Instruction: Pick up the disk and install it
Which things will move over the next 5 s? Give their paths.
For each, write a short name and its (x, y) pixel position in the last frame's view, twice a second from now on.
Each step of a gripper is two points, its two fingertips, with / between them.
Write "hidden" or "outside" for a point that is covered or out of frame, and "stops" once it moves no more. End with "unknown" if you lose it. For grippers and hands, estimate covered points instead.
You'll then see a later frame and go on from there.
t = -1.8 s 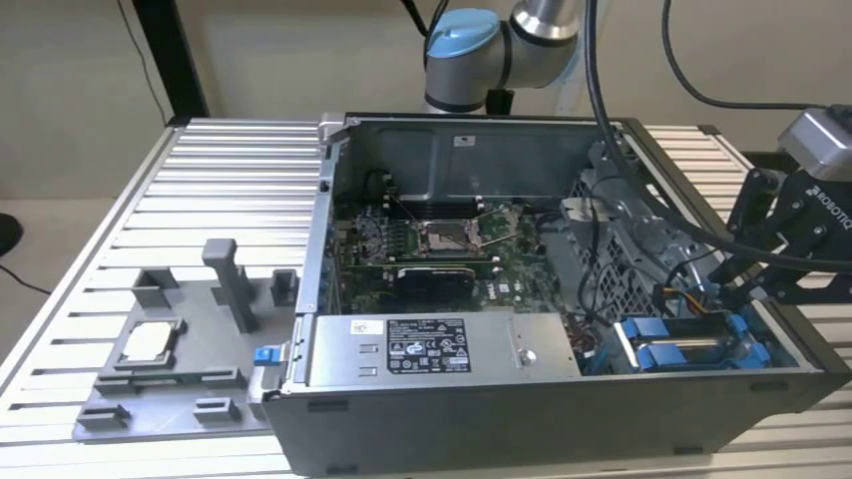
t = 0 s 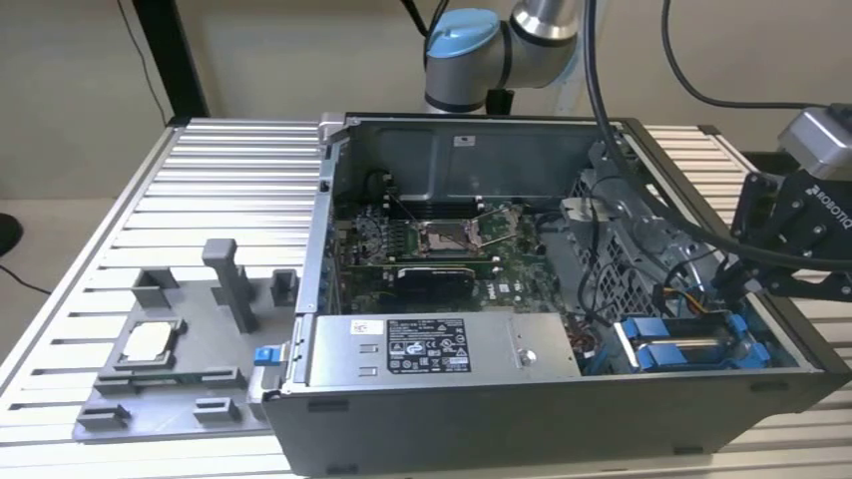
gripper: (728, 284)/(728, 284) (726, 281)/(726, 281) (716, 280)/(716, 280) (706, 278)/(706, 278) (695, 277)/(695, 277) (688, 279)/(688, 279) (687, 283)/(687, 283) (685, 287)/(685, 287) (687, 290)/(687, 290) stops

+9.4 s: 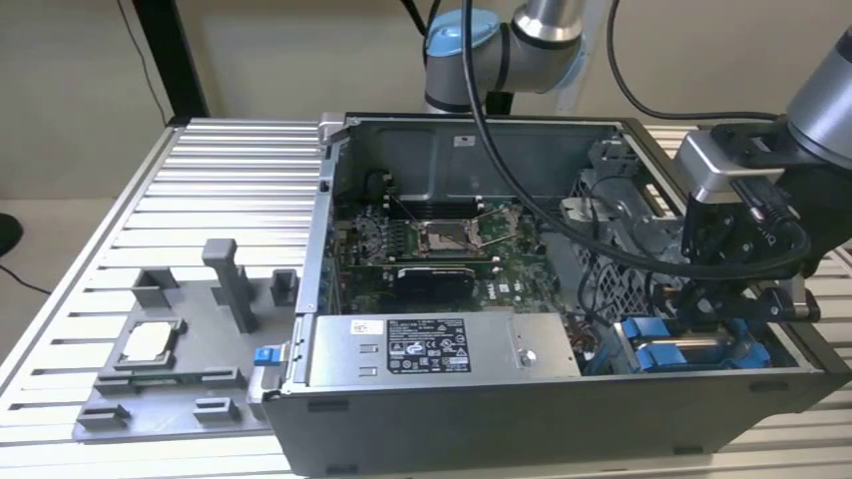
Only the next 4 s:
gripper: (689, 305)/(689, 305) (690, 305)/(690, 305) (691, 307)/(691, 307) (691, 308)/(691, 308) (691, 311)/(691, 311) (690, 316)/(690, 316) (689, 316)/(689, 316) (676, 268)/(723, 350) (686, 253)/(737, 336)

